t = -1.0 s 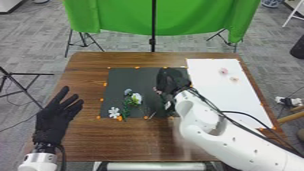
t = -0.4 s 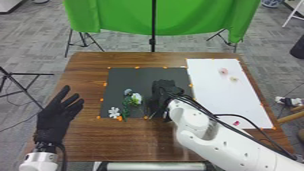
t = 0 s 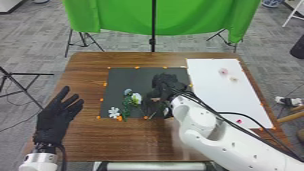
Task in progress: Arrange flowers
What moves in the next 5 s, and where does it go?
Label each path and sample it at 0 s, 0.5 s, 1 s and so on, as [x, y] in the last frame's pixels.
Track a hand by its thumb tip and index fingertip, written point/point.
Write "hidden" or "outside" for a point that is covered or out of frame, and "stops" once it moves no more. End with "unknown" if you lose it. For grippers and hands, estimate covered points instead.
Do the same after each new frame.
small pale peach blossom: [234, 79] [234, 79] hidden hidden hidden [227, 72] [193, 77] [169, 86] [165, 92] stops
right hand: [148, 95]/[154, 88] [173, 73]/[180, 64] [227, 66]/[235, 59] [231, 78]/[236, 72] [231, 82]/[234, 77] [229, 77]/[231, 73] [196, 80]/[196, 75] [174, 89]/[173, 84] [171, 94]/[170, 86] [189, 84]/[190, 76] [217, 68]/[223, 61]

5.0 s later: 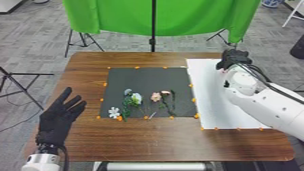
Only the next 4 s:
light pink blossom: [223, 72] hidden hidden hidden hidden hidden hidden hidden [176, 101]
right hand: [217, 68]/[223, 61] [220, 75]/[223, 70] [214, 71]/[214, 67] [192, 76]/[191, 72] [179, 89]/[178, 84] [176, 102]/[174, 96] [182, 93]/[179, 88] [187, 84]/[184, 79] [192, 76]/[189, 72]

